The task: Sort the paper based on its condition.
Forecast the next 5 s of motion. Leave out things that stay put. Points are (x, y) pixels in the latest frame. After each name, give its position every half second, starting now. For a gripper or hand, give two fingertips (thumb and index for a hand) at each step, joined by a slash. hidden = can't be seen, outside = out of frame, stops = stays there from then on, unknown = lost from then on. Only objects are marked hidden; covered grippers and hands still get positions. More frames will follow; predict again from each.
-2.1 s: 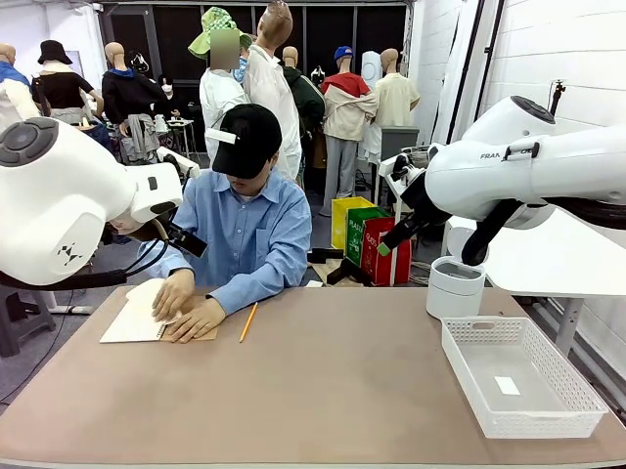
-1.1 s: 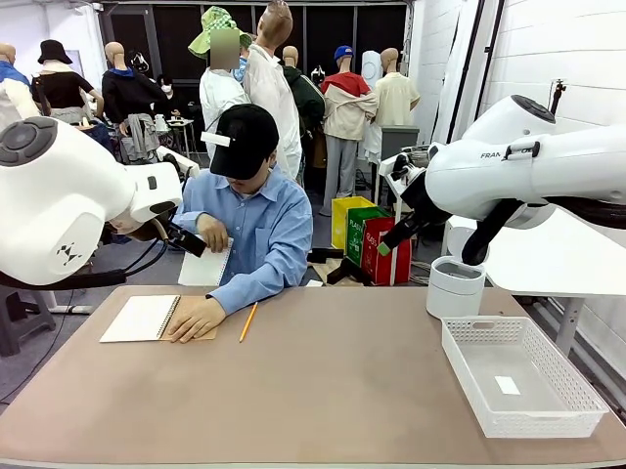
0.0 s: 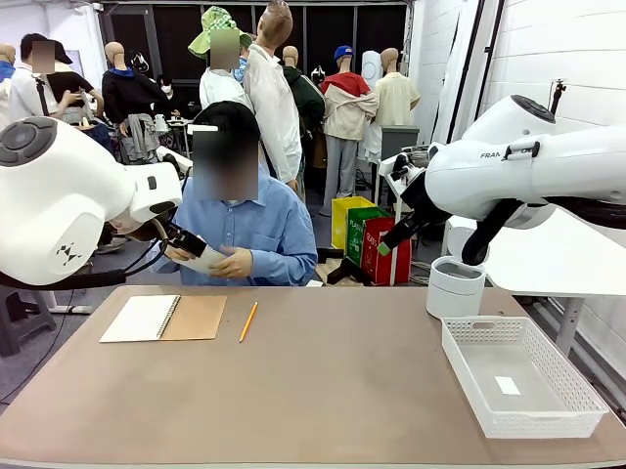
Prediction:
white sheet of notebook paper: (200, 257) (207, 257) (214, 256) (220, 253) (225, 250) (225, 249) (228, 254) (233, 253) hidden (234, 270) (274, 309)
hand on the left: (195, 255)/(189, 259) (221, 249)/(224, 256) (222, 246)/(228, 264) (219, 244)/(228, 268) (216, 241)/(230, 271) (214, 241)/(221, 262) (207, 234)/(202, 255) (217, 245)/(218, 260) (215, 246)/(212, 272) (209, 256)/(204, 278) (192, 269)/(192, 279)
hand on the right: (221, 247)/(209, 266) (227, 255)/(214, 263) (223, 241)/(217, 256) (226, 234)/(217, 254) (230, 231)/(216, 253) (223, 237)/(212, 250) (227, 246)/(217, 253) (230, 246)/(220, 250) (214, 240)/(202, 250) (233, 261)/(221, 270) (260, 287)/(265, 296)

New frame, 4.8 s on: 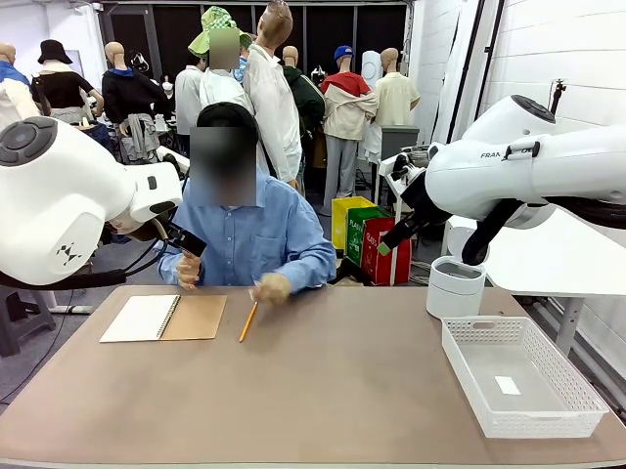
white sheet of notebook paper: (258, 290) (298, 337) (306, 347) stops
orange pencil: (248, 321) (248, 321) (239, 309) (227, 294) (204, 292) (173, 298) (142, 304) (131, 307) stops
hand on the left: (197, 269)/(197, 278) (185, 270)/(185, 281) (185, 272)/(184, 281) (188, 273)/(185, 281) (180, 282)/(178, 289) (165, 296)/(164, 303) (150, 310)/(150, 318) (145, 317)/(146, 325) stops
hand on the right: (257, 284)/(251, 295) (265, 291)/(286, 297) (253, 288)/(269, 293) (235, 282)/(239, 289) (216, 284)/(213, 293) (196, 291)/(189, 302) (176, 299)/(166, 311) (168, 303)/(156, 317) (167, 304)/(155, 320) stops
robot's right gripper: (406, 235)/(383, 250) (406, 235)/(383, 250) (406, 235)/(383, 250) (386, 248)/(364, 265) (353, 273)/(333, 292) (352, 280)/(333, 299) (351, 280)/(332, 300) (338, 300)/(318, 320) (323, 307)/(305, 330) (316, 318)/(299, 341) (317, 332)/(301, 356)

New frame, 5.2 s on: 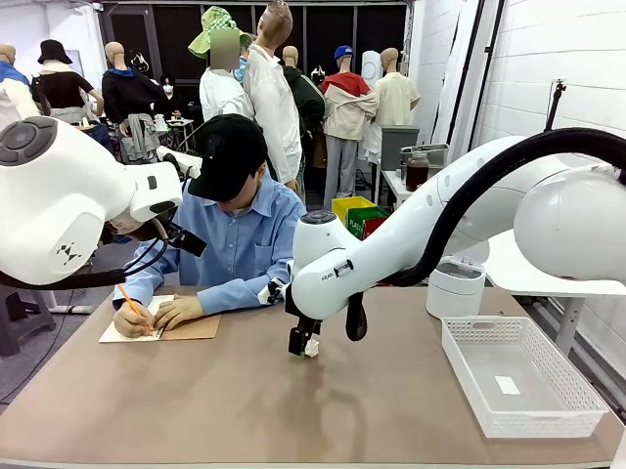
white sheet of notebook paper: (306, 347) (307, 347) (308, 347) (311, 347) (313, 345) (340, 321) (384, 282) (411, 258) (417, 257) (436, 254) (453, 251)
robot's right gripper: (317, 333)/(301, 357) (318, 334)/(301, 357) (320, 337)/(303, 359) (315, 340)/(305, 354) (312, 346)/(309, 350) (318, 328)/(317, 330) (380, 274)/(378, 276) (408, 262)/(407, 263) (407, 262)/(405, 264) (441, 256)/(439, 258) (454, 252)/(452, 253)

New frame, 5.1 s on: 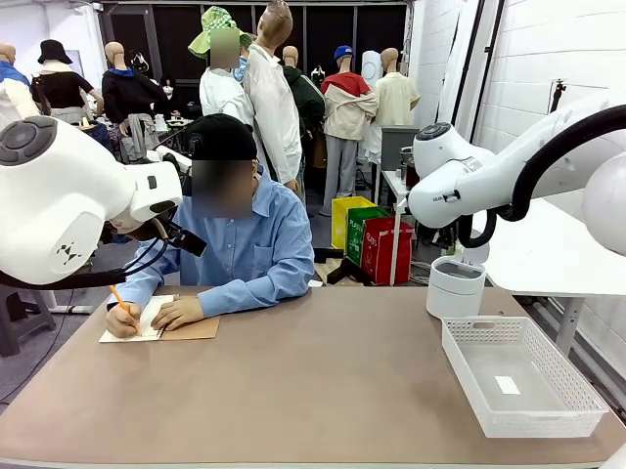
orange pencil: (126, 310) (123, 309) (120, 309) (121, 311) (120, 311) (119, 311) (119, 310) (118, 310) (110, 310) stops
hand on the left: (135, 319)/(136, 328) (132, 319)/(133, 328) (130, 319)/(131, 327) (131, 320)/(132, 328) (130, 320)/(131, 328) (130, 320)/(130, 328) (129, 320)/(128, 328) (128, 320)/(127, 328) stops
robot's right gripper: (454, 250)/(452, 252) (452, 251)/(451, 252) (454, 255)/(453, 257) (458, 259)/(457, 261) (462, 255)/(455, 266) (464, 245)/(448, 267) (463, 244)/(445, 267) (463, 244)/(446, 267) (463, 244)/(446, 267) (449, 242)/(431, 263) (417, 236)/(399, 255)

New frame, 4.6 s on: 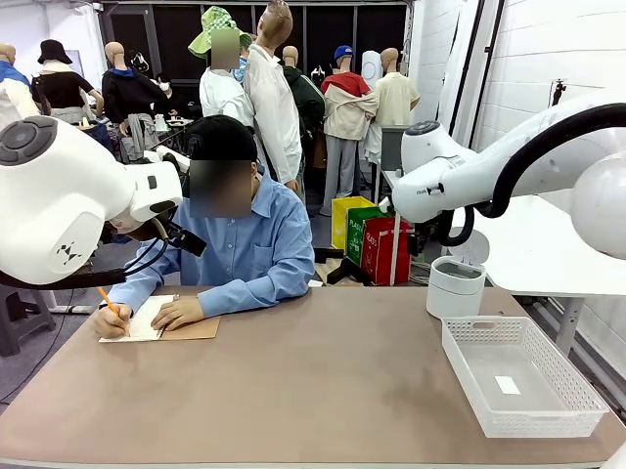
orange pencil: (113, 311) (112, 311) (111, 311) (109, 311) (109, 311) (109, 312) (104, 311) stops
hand on the left: (125, 320)/(125, 329) (123, 320)/(123, 329) (121, 320)/(121, 329) (119, 320)/(119, 329) (119, 320)/(119, 329) (118, 320)/(118, 329) (114, 320)/(114, 329) stops
robot's right gripper: (441, 240)/(423, 261) (411, 234)/(394, 254) (402, 231)/(392, 251) (418, 235)/(410, 256) (420, 238)/(414, 259) (413, 234)/(409, 255) (408, 229)/(405, 250) (404, 228)/(399, 247) stops

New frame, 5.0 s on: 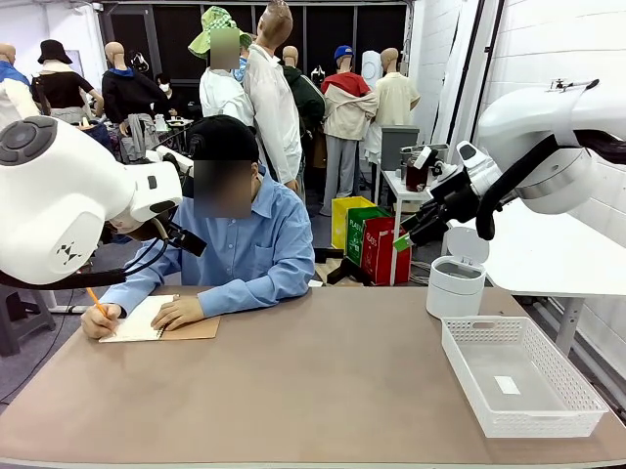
orange pencil: (101, 311) (102, 312) (101, 312) (102, 312) (101, 312) (100, 312) (100, 312) (97, 312) (109, 309) (137, 306) (188, 302)
hand on the left: (111, 320)/(111, 329) (112, 320)/(111, 330) (111, 320)/(110, 330) (111, 320)/(109, 330) (109, 320)/(107, 330) (109, 320)/(107, 330) (108, 320)/(106, 330) (105, 321)/(103, 331) (107, 318)/(104, 327) (121, 310)/(114, 318) (145, 308)/(130, 311)
hand on the right: (165, 305)/(152, 324) (165, 305)/(152, 324) (165, 305)/(152, 324) (165, 305)/(152, 324) (165, 305)/(152, 324) (165, 305)/(152, 324) (165, 305)/(152, 324) (165, 305)/(152, 324) (169, 296)/(152, 324) (174, 292)/(160, 318) (191, 294)/(189, 303)

